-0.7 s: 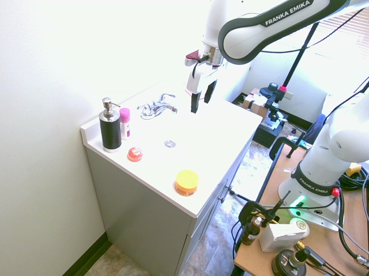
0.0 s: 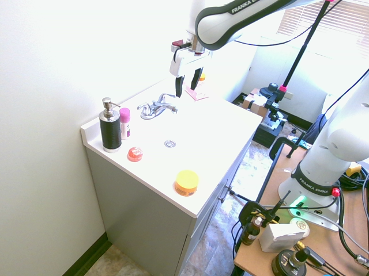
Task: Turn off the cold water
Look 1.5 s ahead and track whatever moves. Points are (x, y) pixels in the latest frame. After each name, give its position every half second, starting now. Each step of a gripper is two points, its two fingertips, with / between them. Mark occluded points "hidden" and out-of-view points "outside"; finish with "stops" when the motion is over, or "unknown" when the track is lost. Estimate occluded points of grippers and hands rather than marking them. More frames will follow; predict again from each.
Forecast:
robot gripper: (178, 97)/(193, 90) (172, 95)/(187, 88) (170, 96)/(184, 88) (173, 94)/(187, 86)

